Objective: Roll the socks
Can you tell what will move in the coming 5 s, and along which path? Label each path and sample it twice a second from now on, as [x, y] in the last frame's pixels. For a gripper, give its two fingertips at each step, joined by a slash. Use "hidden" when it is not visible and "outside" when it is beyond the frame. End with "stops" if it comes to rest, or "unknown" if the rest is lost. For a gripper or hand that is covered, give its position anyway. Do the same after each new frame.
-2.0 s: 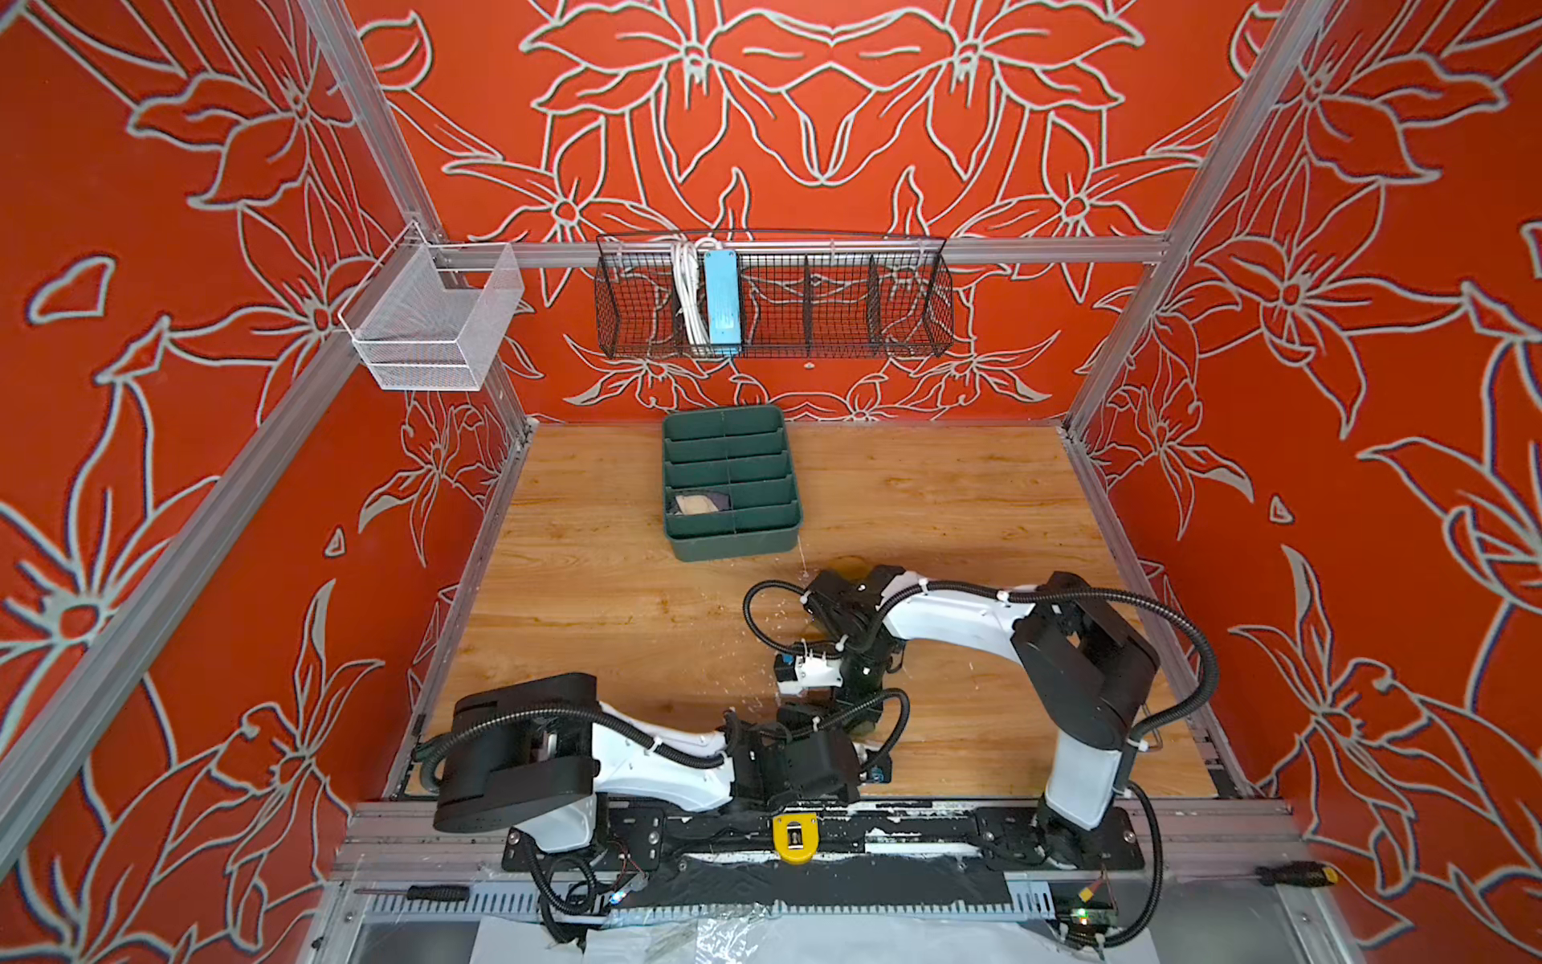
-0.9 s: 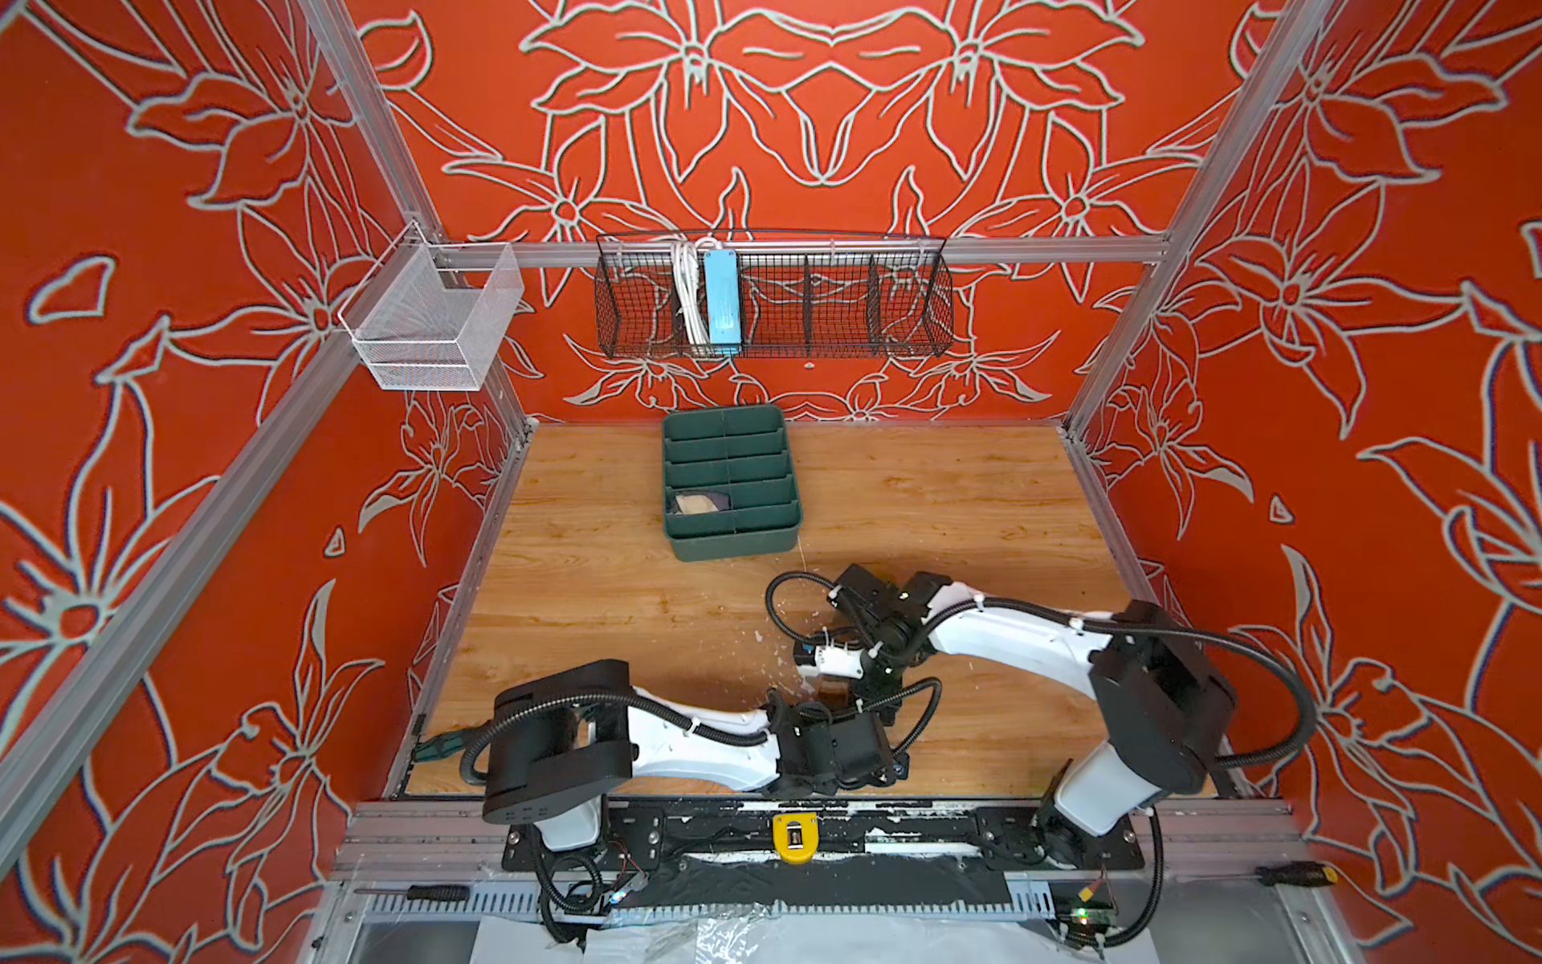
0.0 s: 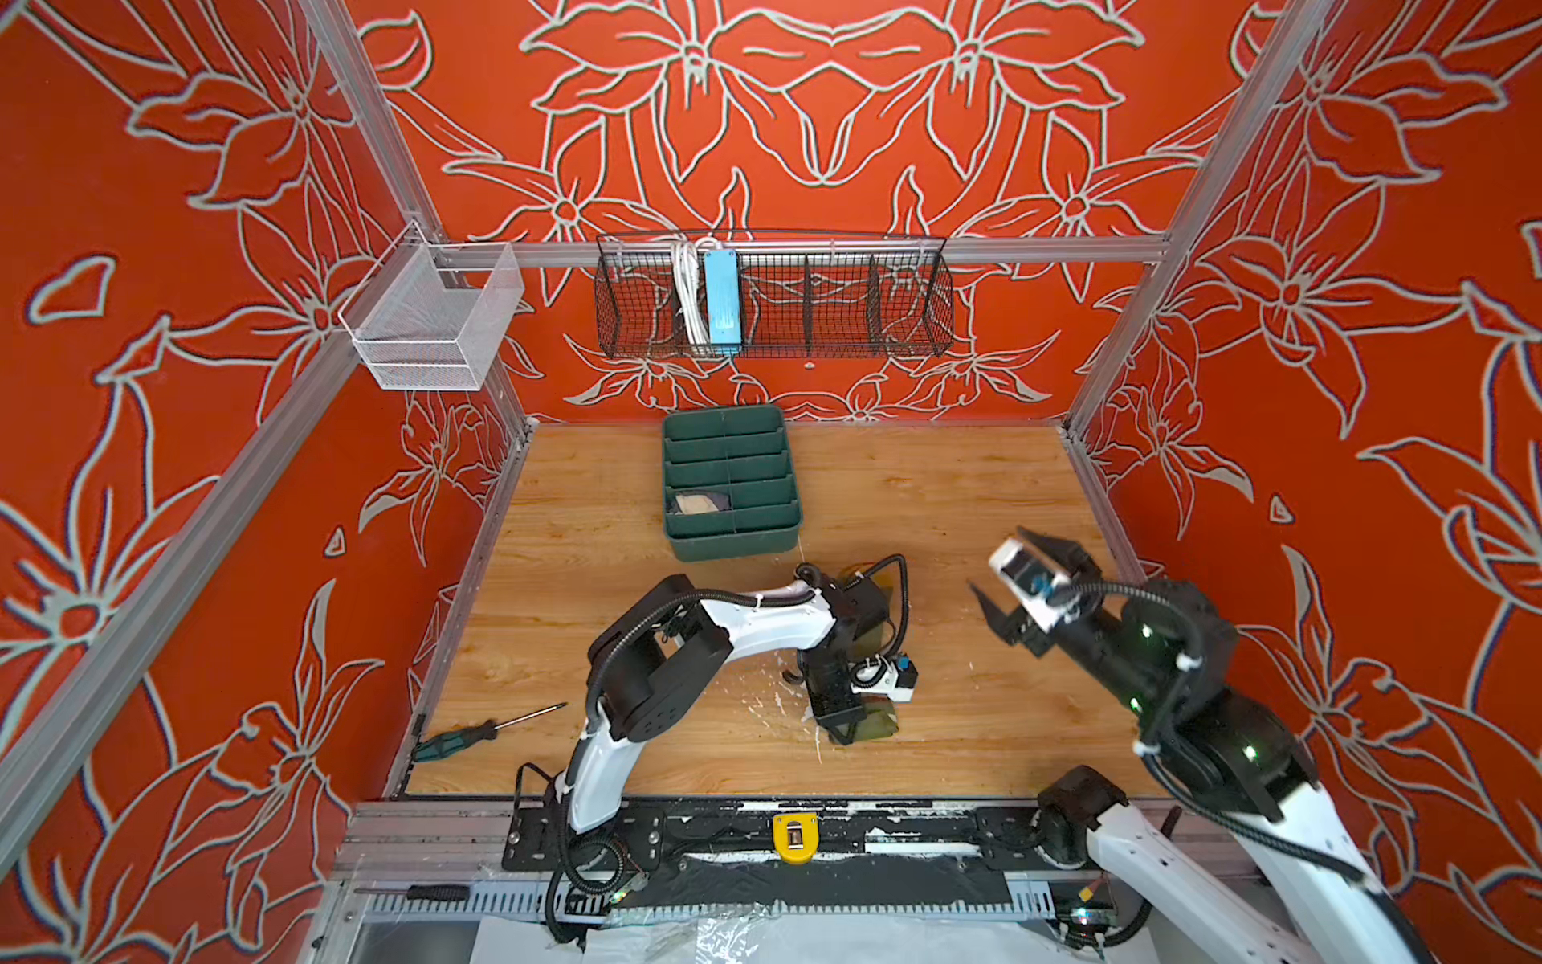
left gripper: [838, 730]/[848, 740] [834, 728]/[843, 737] [833, 727]/[842, 736] [825, 720]/[836, 729] [787, 651]/[811, 691] [758, 610]/[788, 683] [790, 695]/[808, 740] [832, 728]/[848, 748] [856, 733]/[869, 748] [847, 729]/[859, 741] [854, 715]/[866, 725]
right gripper: [971, 586]/[1019, 530] [913, 747]/[906, 692] [861, 728]/[875, 703] [851, 721]/[865, 696] [854, 714]/[869, 693] [860, 723]/[877, 710] [861, 733]/[881, 724] [864, 729]/[884, 721] [873, 722]/[890, 713] [917, 661]/[932, 638] [964, 608]/[998, 561]

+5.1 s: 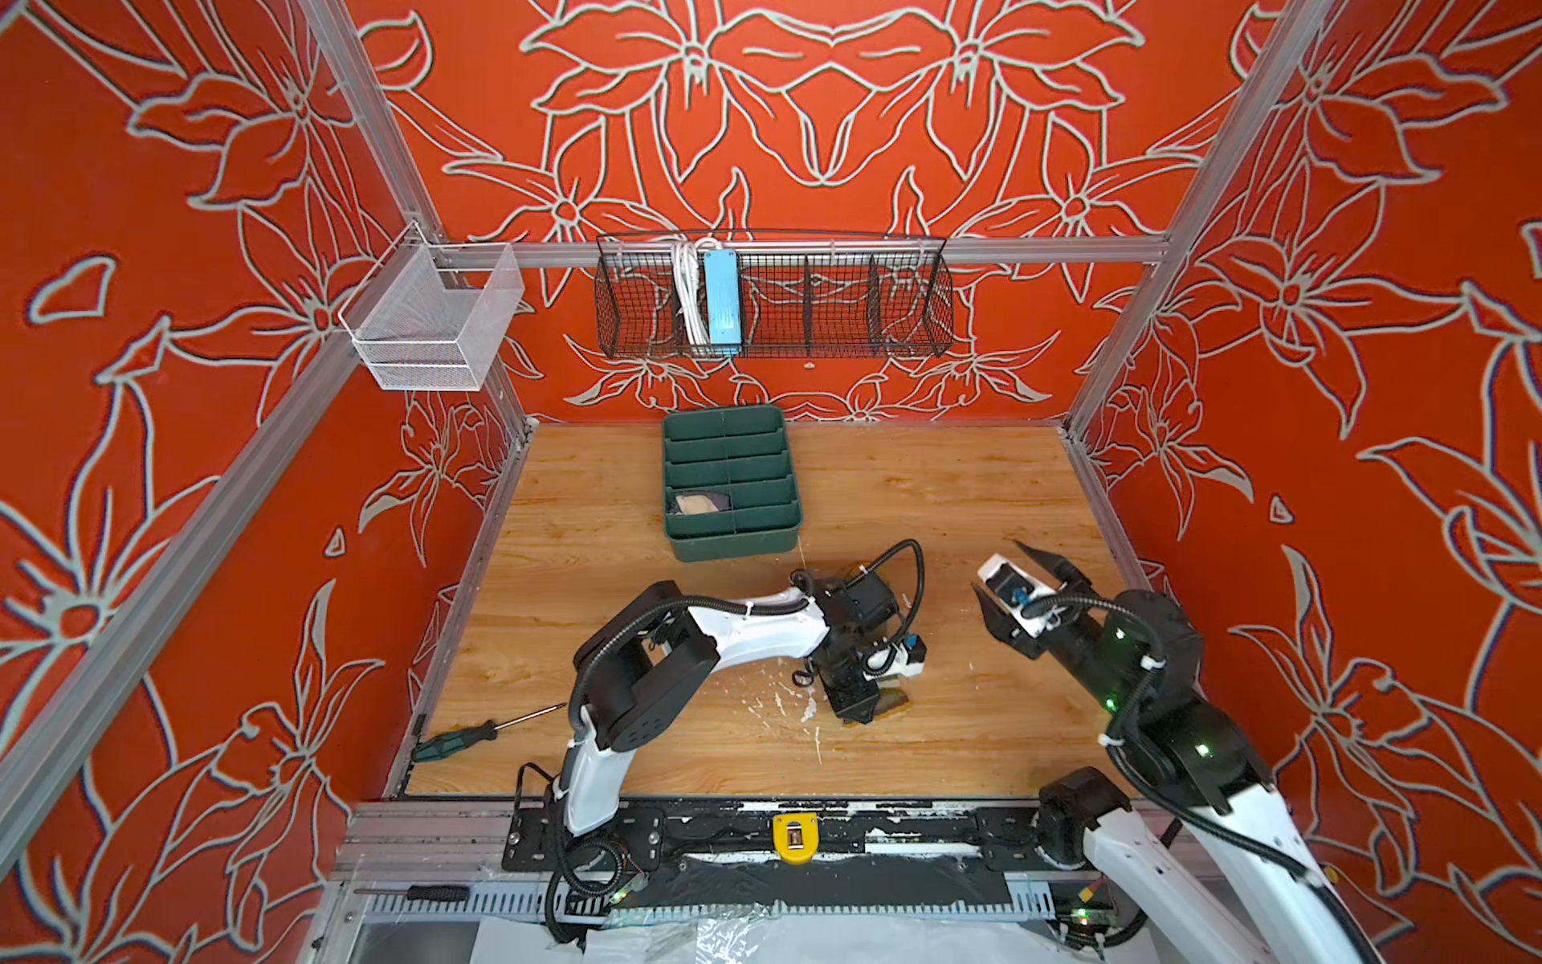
left gripper: [858, 711]/[870, 721] [861, 707]/[873, 717] [855, 684]/[868, 701] [844, 652]/[859, 678] [833, 619]/[849, 656] [817, 655]/[833, 686] [806, 700]/[820, 721] [852, 716]/[866, 731] [872, 726]/[884, 740] [874, 728]/[886, 742] [863, 715]/[874, 737]
right gripper: [976, 595]/[1017, 542] [918, 689]/[941, 652] [893, 716]/[909, 687] [884, 709]/[900, 684] [876, 702]/[890, 680] [875, 707]/[891, 692] [875, 713]/[894, 706] [875, 713]/[894, 706] [880, 711]/[899, 704] [886, 709]/[905, 702] [904, 688]/[920, 676]

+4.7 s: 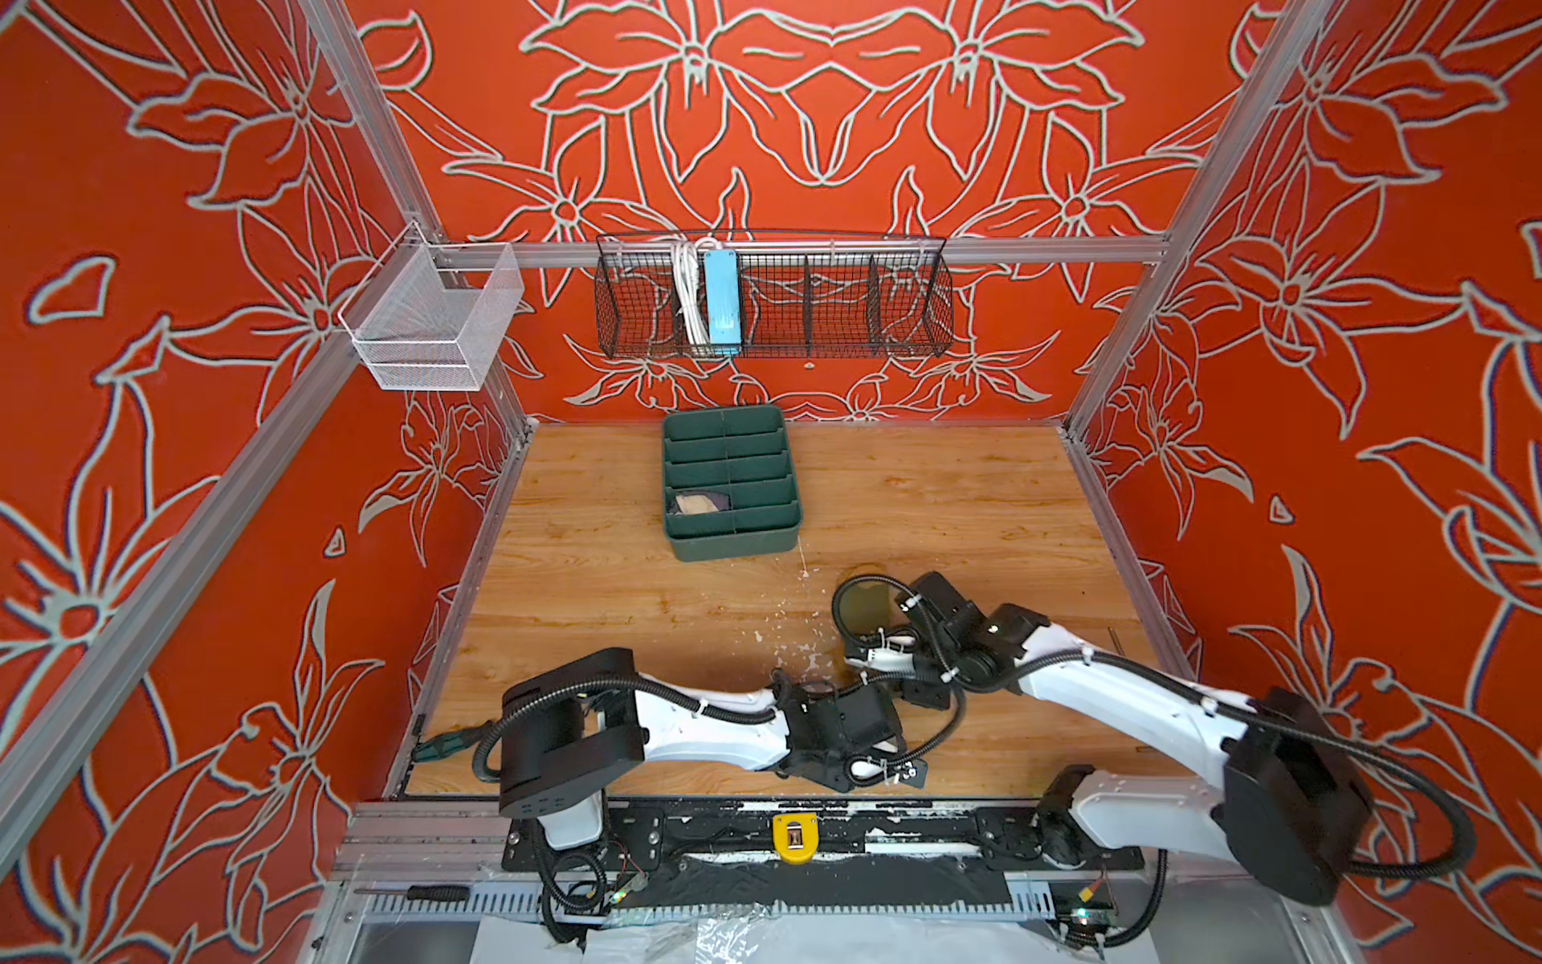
left gripper: [870, 728]/[882, 742] [860, 709]/[870, 735] [819, 653]/[829, 728] [802, 635]/[811, 721] [790, 628]/[794, 723] [778, 687]/[800, 711] [798, 727]/[816, 741] [814, 737]/[829, 749] [826, 737]/[841, 750] [836, 737]/[851, 750] [842, 747]/[857, 755]
right gripper: [896, 701]/[913, 692] [908, 682]/[923, 668] [930, 689]/[937, 656] [904, 699]/[915, 669] [873, 711]/[888, 688] [843, 735]/[863, 730] [845, 731]/[865, 726] [846, 728]/[865, 723] [851, 728]/[871, 723] [876, 734]/[895, 725] [951, 664]/[1001, 604]

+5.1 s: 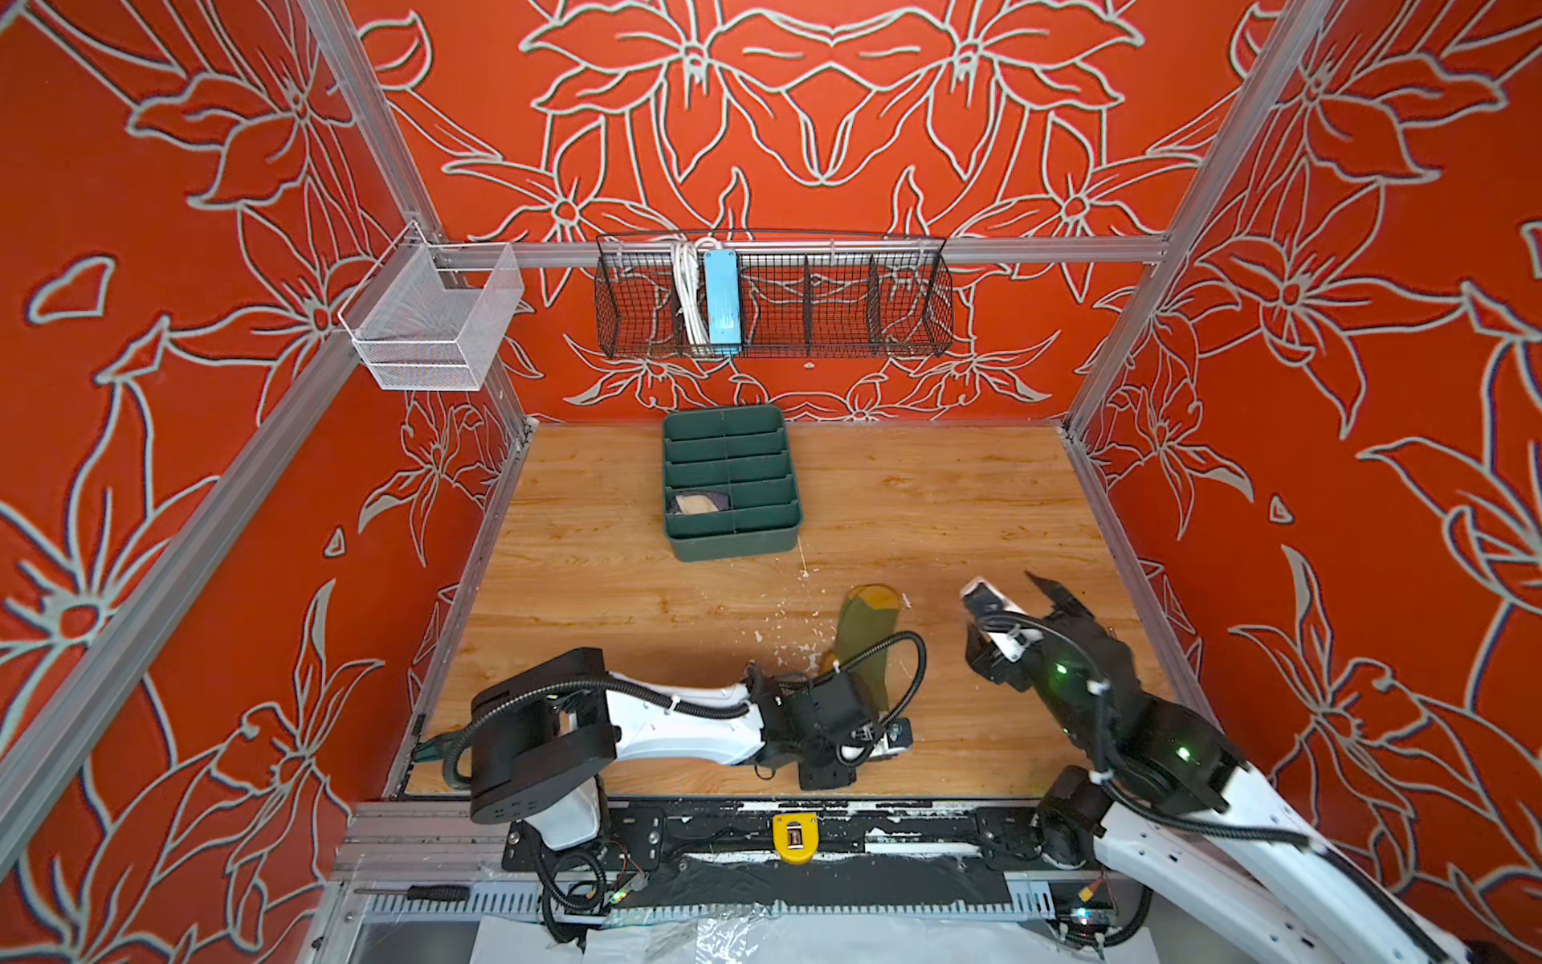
left gripper: [843, 750]/[858, 757] [851, 723]/[863, 733] [848, 718]/[860, 728] [845, 714]/[857, 723] [836, 683]/[852, 704] [774, 612]/[797, 678] [760, 645]/[783, 706] [792, 698]/[810, 733] [819, 716]/[835, 742] [845, 734]/[860, 750] [851, 737]/[865, 750]
right gripper: [969, 646]/[1026, 574] [976, 696]/[1000, 612] [929, 709]/[949, 649] [881, 722]/[898, 686] [853, 729]/[867, 706] [859, 731]/[875, 711] [863, 738]/[881, 726] [864, 740]/[883, 731] [867, 737]/[886, 727] [869, 733]/[889, 724] [901, 690]/[937, 664]

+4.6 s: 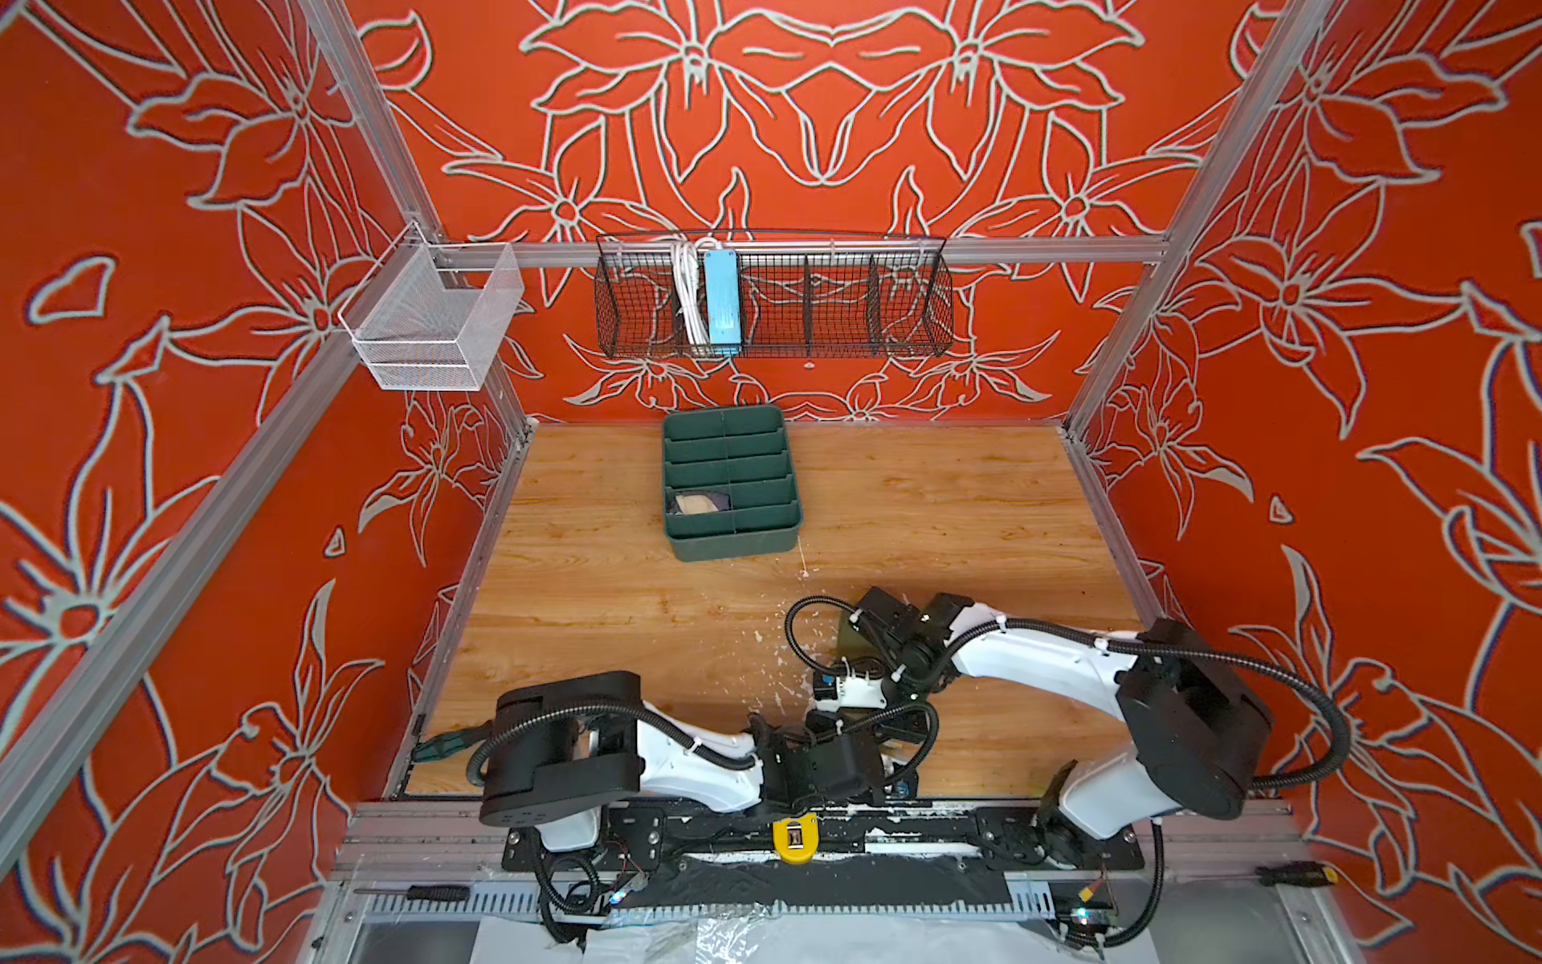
left gripper: [851, 737]/[865, 752] [851, 737]/[865, 749] [851, 737]/[865, 746] [851, 735]/[864, 743] [851, 732]/[863, 741] [849, 728]/[861, 738] [842, 724]/[854, 734] [829, 718]/[843, 728] [761, 594]/[789, 670] [757, 656]/[783, 716] [804, 732]/[819, 750]
right gripper: [870, 733]/[889, 723] [909, 679]/[949, 650] [948, 626]/[1010, 576] [940, 645]/[991, 593] [900, 713]/[920, 669] [872, 743]/[884, 710] [852, 743]/[868, 717] [843, 740]/[860, 718] [847, 740]/[864, 722] [846, 750]/[865, 739] [849, 750]/[868, 743]

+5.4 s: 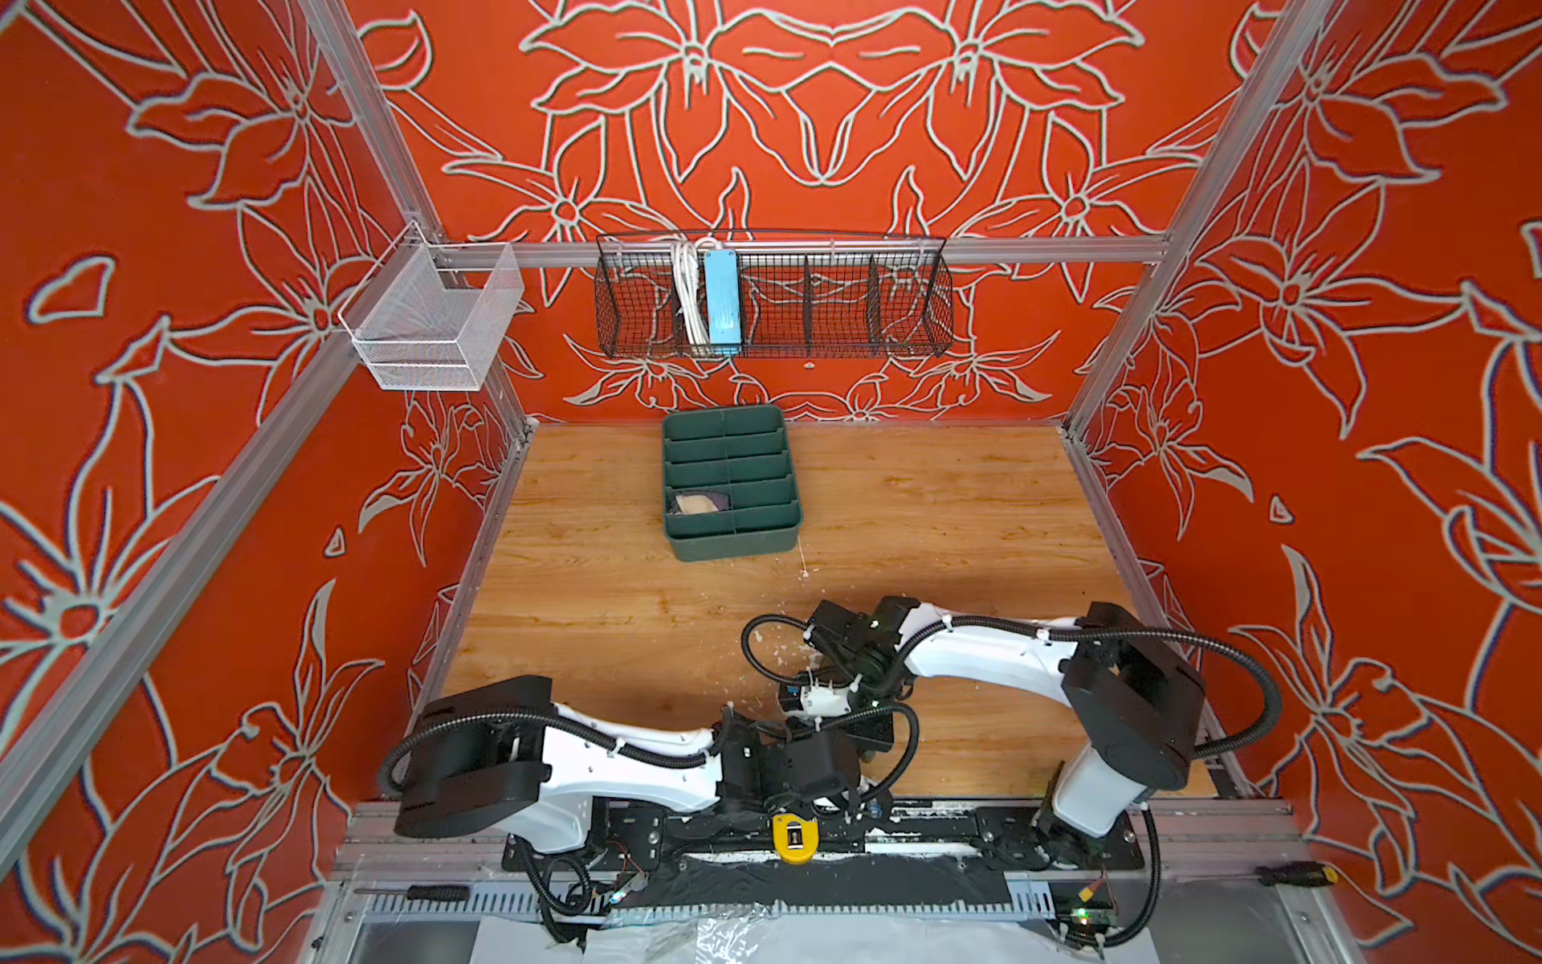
left gripper: [831, 740]/[846, 754] [851, 740]/[863, 754] [855, 737]/[867, 752] [851, 730]/[863, 745] [838, 716]/[853, 727] [832, 721]/[845, 731] [827, 725]/[839, 735] [826, 725]/[838, 735] [824, 723]/[836, 733] [819, 721]/[832, 730] [794, 664]/[804, 690]
right gripper: [851, 745]/[870, 737] [860, 737]/[879, 730] [879, 733]/[899, 721] [920, 684]/[935, 656] [999, 602]/[1049, 559] [983, 672]/[1001, 619] [926, 713]/[933, 654] [881, 741]/[885, 701] [852, 741]/[865, 712] [842, 738]/[856, 713] [821, 731]/[835, 709]

